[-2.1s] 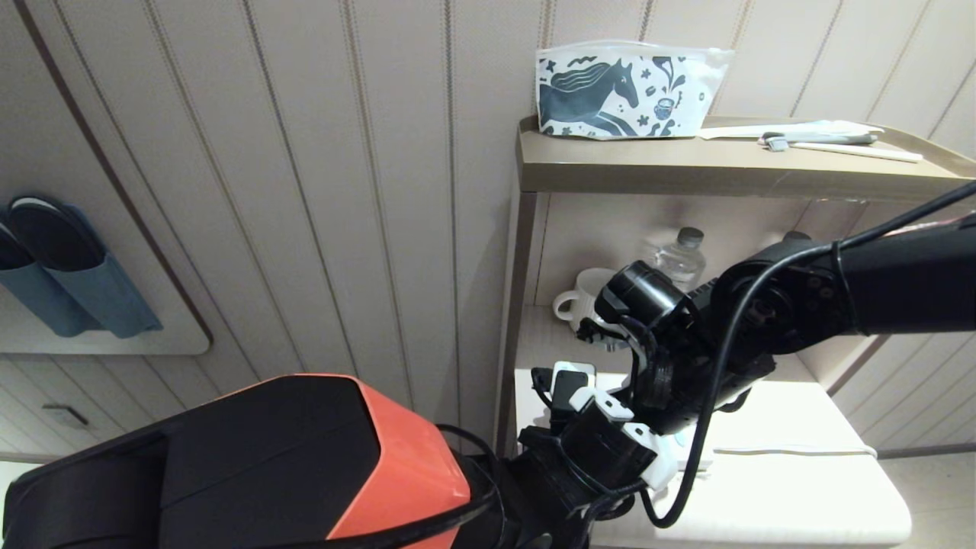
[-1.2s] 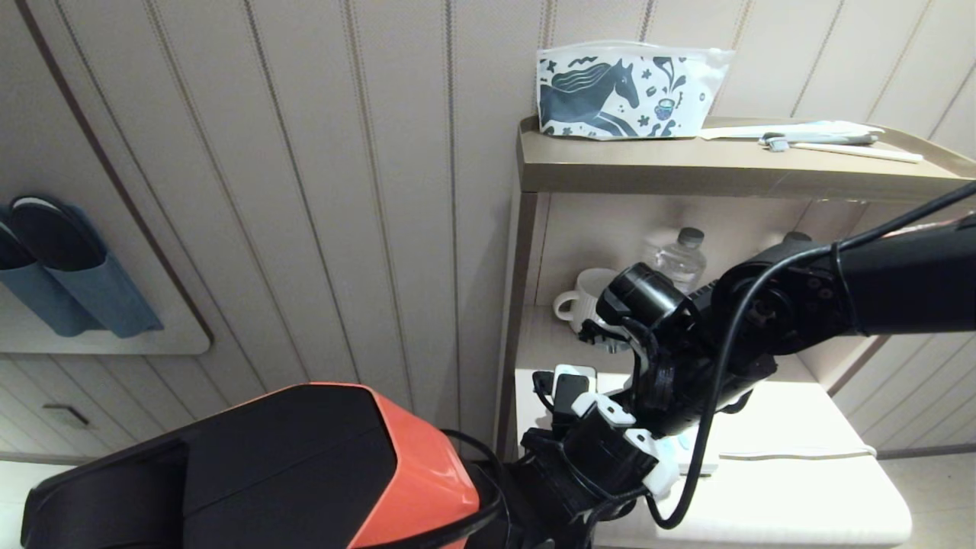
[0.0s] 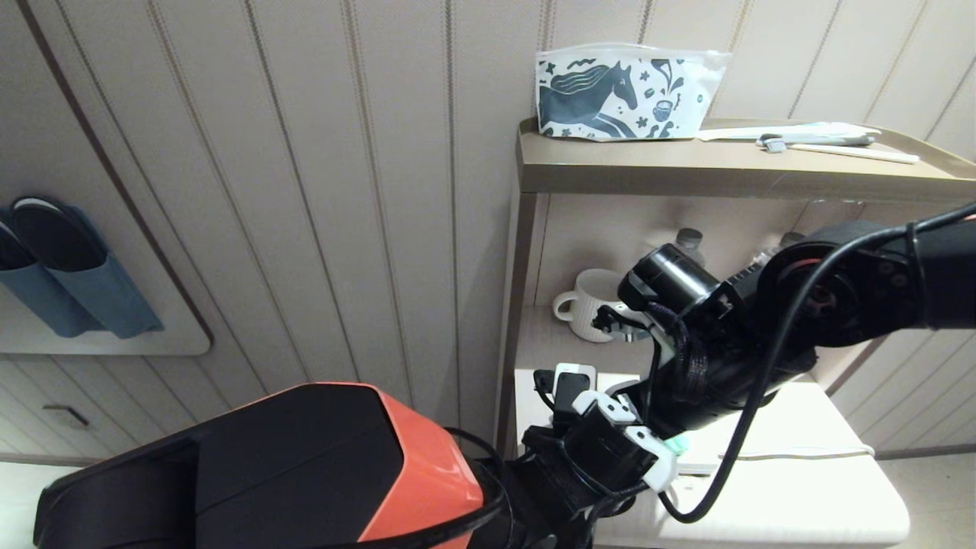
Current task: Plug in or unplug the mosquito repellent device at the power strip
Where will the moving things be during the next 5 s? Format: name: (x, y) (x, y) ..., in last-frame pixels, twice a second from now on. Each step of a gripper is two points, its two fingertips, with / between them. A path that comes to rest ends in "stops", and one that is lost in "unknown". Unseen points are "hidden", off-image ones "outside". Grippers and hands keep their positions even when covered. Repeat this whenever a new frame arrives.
green and white mosquito repellent device: (648, 422) (670, 424) (685, 420) (709, 429) (739, 442) (755, 454) (770, 468) (782, 478) (768, 455) (788, 463) (807, 467)
robot's left gripper: (587, 445)/(589, 445) (586, 428)/(588, 428) (557, 364)/(559, 364) (389, 342)/(391, 342) (151, 325)/(153, 325) outside outside outside outside outside outside
robot's right gripper: (614, 441)/(641, 430) (642, 437)/(670, 426) (657, 430)/(686, 420) (681, 439)/(712, 428) (708, 458)/(739, 445) (723, 471)/(754, 457) (737, 483)/(768, 469) (747, 494)/(778, 480) (727, 465)/(757, 452) (751, 476)/(781, 463) (757, 462)/(788, 450)

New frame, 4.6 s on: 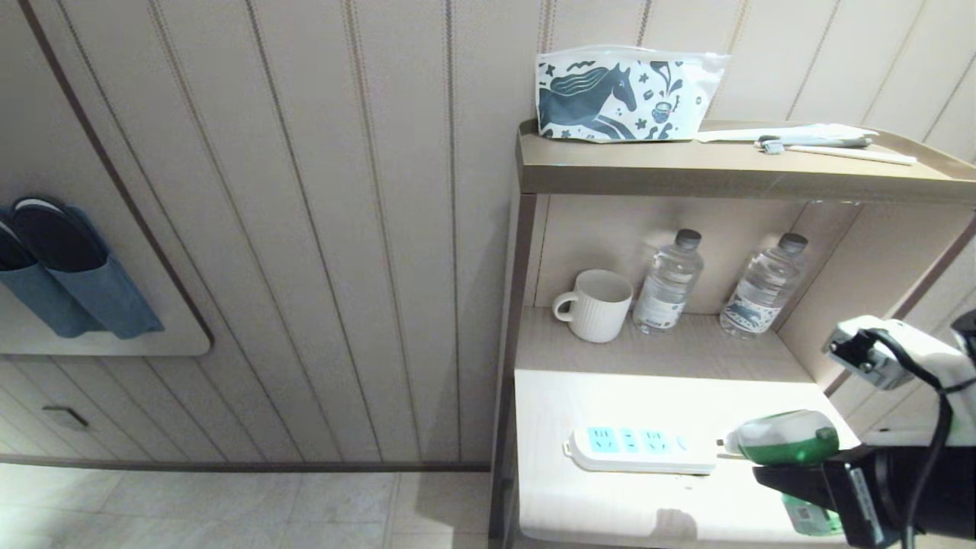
green and white mosquito repellent device: (793, 465) (810, 467) (827, 470) (839, 471) hidden hidden hidden hidden hidden hidden hidden
robot's right gripper: (754, 476)/(785, 463) (759, 460)/(789, 448) (780, 475)/(810, 462) (802, 471)/(835, 459) (909, 442)/(958, 436) outside outside outside outside outside outside

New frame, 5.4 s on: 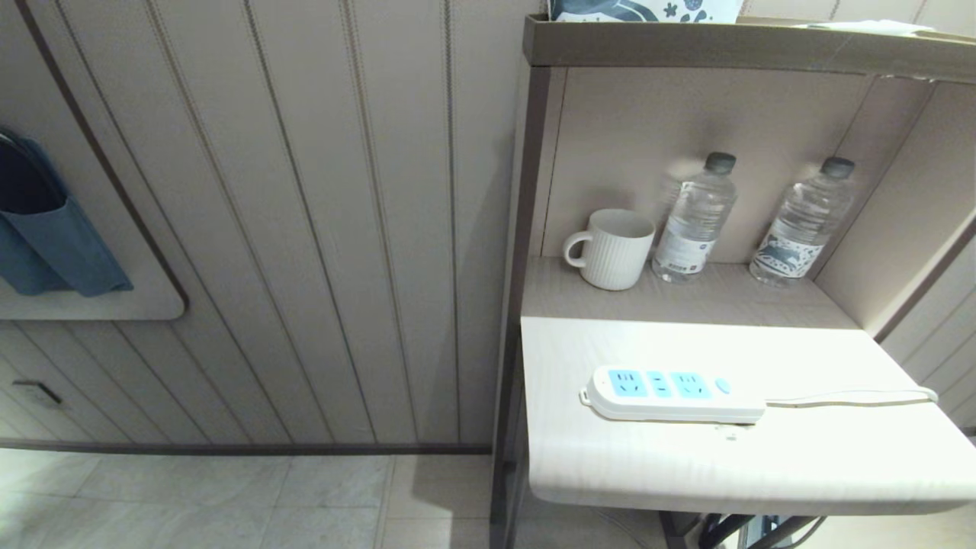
green and white mosquito repellent device: hidden hidden hidden hidden (876, 319) (798, 284) (748, 287) (719, 306) (715, 310) (721, 310) (730, 311)
robot's right gripper: outside outside outside (949, 353)/outside (815, 320)/(855, 312) (736, 278)/(776, 272) (701, 284)/(740, 279) (670, 303)/(707, 296) (671, 310)/(709, 303) (675, 310)/(712, 304) (667, 308)/(740, 297)

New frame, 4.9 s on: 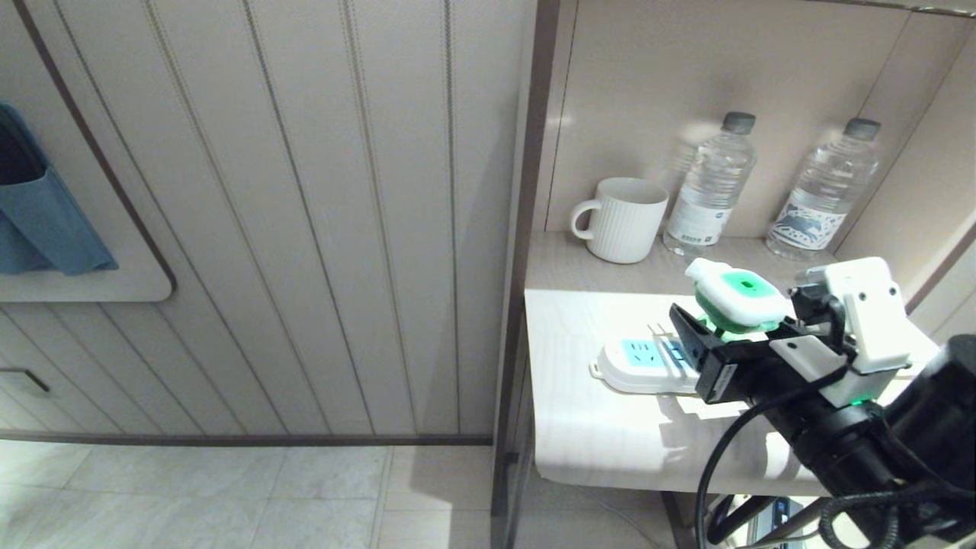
robot's right gripper: (668, 310)/(733, 299) (668, 305)/(755, 292) (692, 307)/(794, 289) (750, 305)/(864, 283) (885, 301)/outside outside outside outside outside outside outside

